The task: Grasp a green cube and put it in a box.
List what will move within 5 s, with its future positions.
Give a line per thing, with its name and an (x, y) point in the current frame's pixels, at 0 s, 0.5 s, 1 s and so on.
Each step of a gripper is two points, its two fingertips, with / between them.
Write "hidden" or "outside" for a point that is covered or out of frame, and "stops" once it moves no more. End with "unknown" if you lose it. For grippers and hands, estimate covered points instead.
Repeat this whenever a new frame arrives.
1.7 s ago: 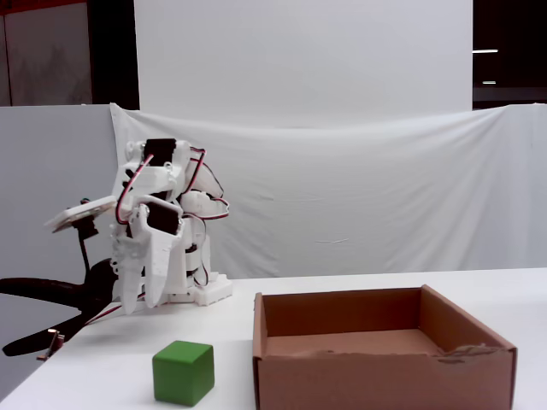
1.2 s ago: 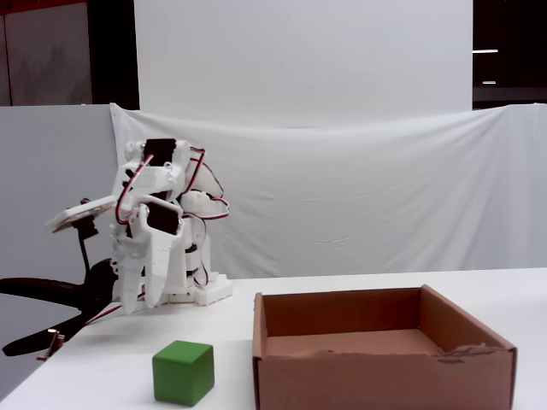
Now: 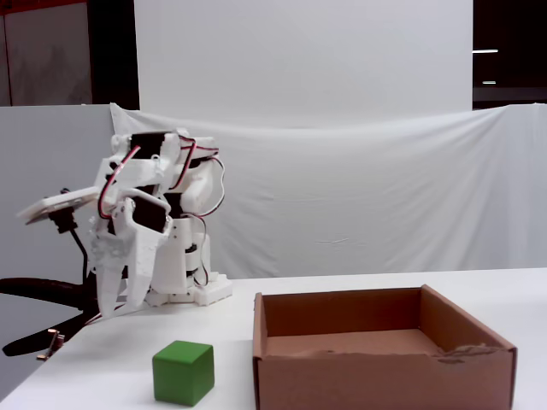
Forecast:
green cube: (184, 372) (184, 372) (184, 372) (184, 372) (184, 372) (184, 372) (184, 372) (182, 372) (180, 373) (180, 359) (199, 314)
white robot gripper: (107, 317)/(133, 309) (101, 313)/(138, 309) (108, 318)/(153, 315) (124, 336)/(179, 340) (146, 342)/(210, 348) (149, 355)/(211, 366) (154, 362)/(215, 375) (155, 366)/(209, 381) (153, 368)/(198, 385) (152, 355)/(197, 369) (171, 313)/(219, 318)

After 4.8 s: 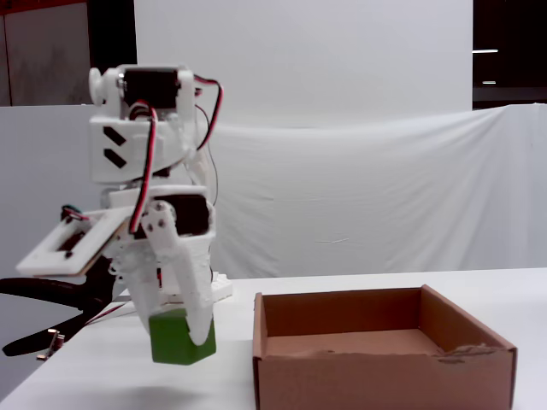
green cube: (182, 337) (233, 289) (281, 271) (300, 283) (312, 302) (320, 319) (320, 326) stops
white robot gripper: (153, 334)/(199, 344) (205, 292)/(257, 290) (256, 278)/(308, 269) (278, 291)/(326, 280) (294, 309)/(337, 298) (305, 327)/(344, 315) (298, 321)/(341, 310) (262, 305)/(309, 295) (145, 284)/(190, 277) (138, 316)/(171, 312) (136, 313)/(168, 309)

